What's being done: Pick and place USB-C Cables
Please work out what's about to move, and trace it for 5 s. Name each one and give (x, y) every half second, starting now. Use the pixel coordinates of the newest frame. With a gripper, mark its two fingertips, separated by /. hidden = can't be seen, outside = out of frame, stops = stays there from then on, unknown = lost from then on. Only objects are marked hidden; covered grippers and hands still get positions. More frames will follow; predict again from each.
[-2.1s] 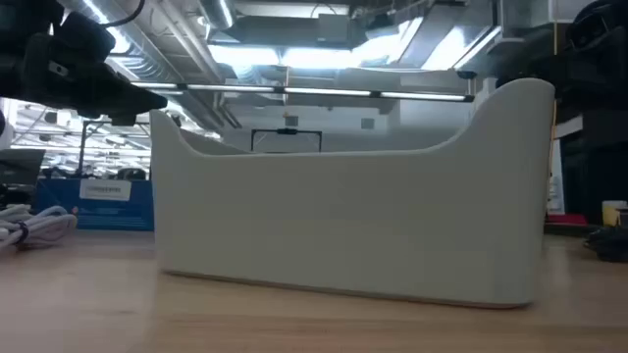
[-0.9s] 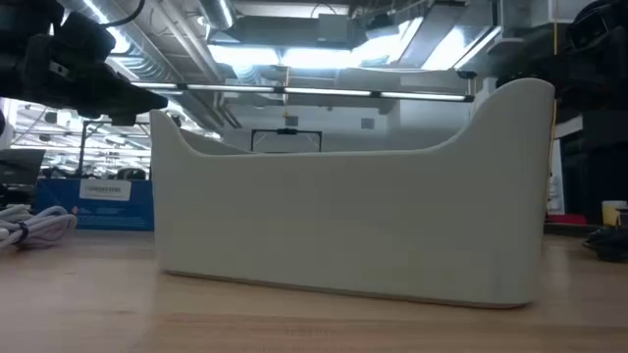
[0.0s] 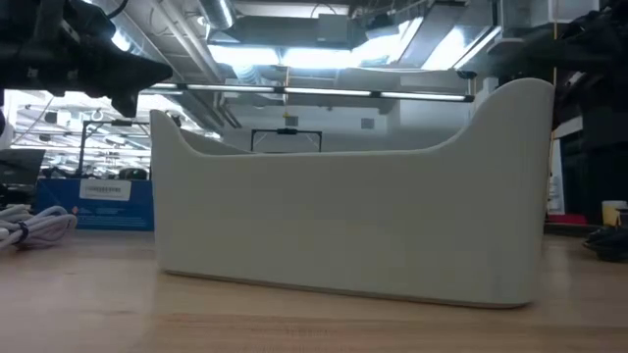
white cable with black tie: (29, 230) (29, 230) (29, 230) (29, 230) (29, 230) (29, 230) (29, 230) (29, 230) (14, 229) (22, 227) (19, 227)
robot's left gripper: (171, 70)/(171, 70) (172, 51)/(172, 51) (169, 25)/(169, 25) outside outside outside outside outside outside outside outside
robot's right gripper: (523, 60)/(497, 93) (517, 53)/(494, 86) (522, 35)/(496, 66) (522, 39)/(496, 70) (520, 56)/(495, 86) (520, 57)/(495, 87) (519, 59)/(495, 88) (519, 66)/(495, 94) stops

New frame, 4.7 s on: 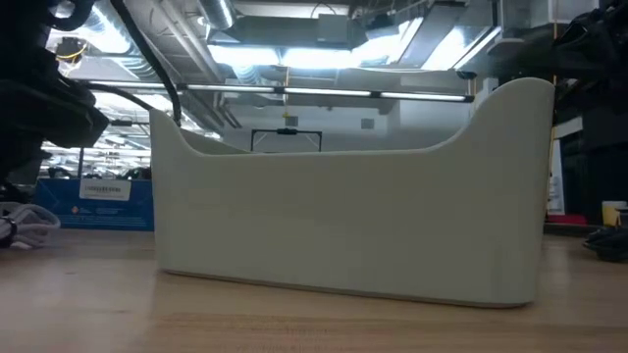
coiled white cable: (5, 216) (5, 216) hidden hidden (184, 56) (316, 57) hidden hidden hidden hidden hidden
robot's left gripper: outside outside outside outside (246, 13)/(249, 6) (335, 70)/(334, 64) (339, 112)/(341, 100) (269, 138)/(267, 125) (214, 128)/(209, 108) (187, 122)/(184, 97) (219, 87)/(222, 53)

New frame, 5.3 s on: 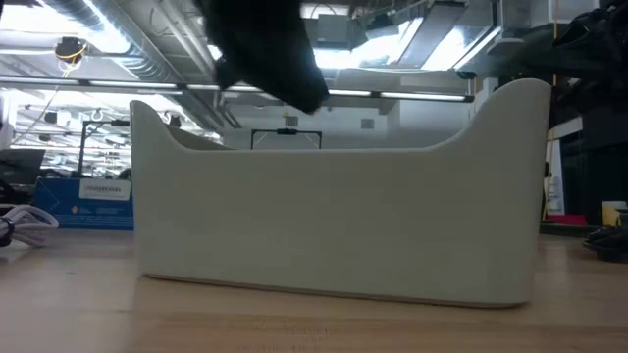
white plastic bin: (341, 208) (341, 208) (352, 208) (359, 207) stops
white cable with black tie: (18, 227) (18, 227) (18, 227) (18, 227) (18, 227) (18, 227) (18, 227) (18, 227) (18, 227) (18, 227) (74, 189)
robot's left gripper: (318, 108)/(326, 99) (302, 163)/(307, 160) (271, 174)/(275, 170) (266, 174)/(269, 169) (197, 117)/(200, 113) (5, 140)/(23, 140) outside/(15, 184) outside/(14, 193) outside/(14, 193) outside/(7, 203) outside

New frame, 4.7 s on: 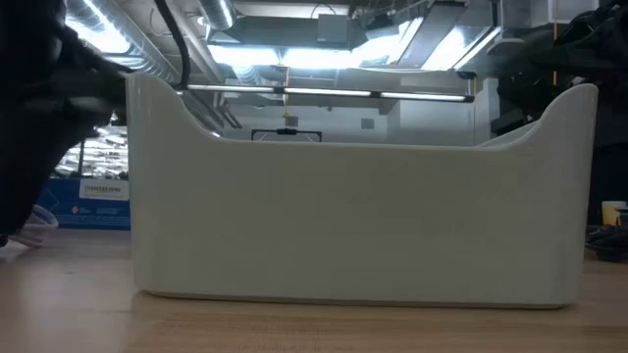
white cable with black tie: (18, 227) (111, 164) (212, 97) (316, 35) hidden hidden hidden hidden hidden hidden hidden
thick coiled black cable: (610, 244) (610, 244) (610, 244) (610, 244) (610, 244) (610, 244) (610, 244) (610, 244) (610, 243) (607, 227) (537, 147)
robot's left gripper: outside/(1, 234) outside/(11, 257) (227, 99)/(230, 98) (330, 67)/(334, 58) (331, 70)/(339, 55) (325, 78)/(332, 67) (329, 84)/(338, 78) (329, 86)/(339, 80) (330, 86)/(339, 80) (330, 86)/(339, 80) (280, 96)/(285, 95)
robot's right gripper: (529, 63)/(500, 93) (529, 64)/(500, 93) (529, 63)/(500, 93) (529, 63)/(500, 93) (543, 15)/(507, 50) outside/(533, 24) outside outside/(590, 187) outside/(596, 245) (615, 274)/(599, 268) (527, 186)/(523, 187)

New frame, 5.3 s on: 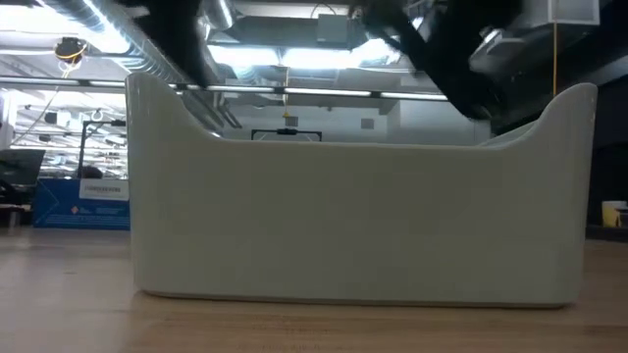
thick coiled black cable: (439, 61) (420, 59) hidden hidden hidden hidden hidden hidden hidden hidden hidden
robot's left gripper: (211, 87)/(210, 90) (91, 40)/(92, 35) (41, 44)/(41, 39) (29, 43)/(30, 38) (32, 35)/(33, 25) (44, 31)/(46, 19) (53, 30)/(55, 19) (68, 28)/(72, 16) (79, 26)/(83, 14) (83, 25)/(87, 14) (104, 31)/(108, 21)
robot's right gripper: (418, 72)/(416, 77) (368, 11)/(362, 25) outside/(351, 18) outside/(511, 16) outside outside outside outside outside (573, 135)/(573, 135) outside

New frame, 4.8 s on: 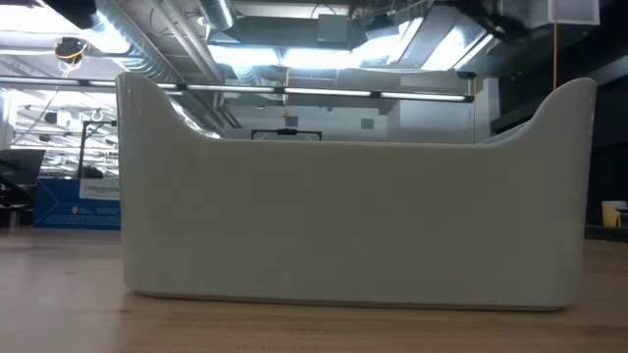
thin coiled black cable: (483, 12) (391, 14) hidden hidden hidden hidden hidden hidden hidden hidden hidden
black cable bundle with plugs: hidden hidden hidden hidden hidden hidden hidden hidden (22, 96) (150, 24) (294, 76)
robot's left gripper: (91, 27)/(94, 16) (109, 34)/(113, 25) (108, 34)/(113, 25) (108, 34)/(113, 25) outside outside outside outside outside outside (397, 57)/(400, 52)
robot's right gripper: (470, 20)/(470, 20) outside (343, 41)/(339, 53) (407, 40)/(404, 47) (487, 45)/(489, 46) (485, 40)/(486, 40) (485, 40)/(486, 40) (485, 40)/(486, 40) (492, 43)/(491, 43) (498, 45)/(496, 45) (508, 47)/(505, 47)

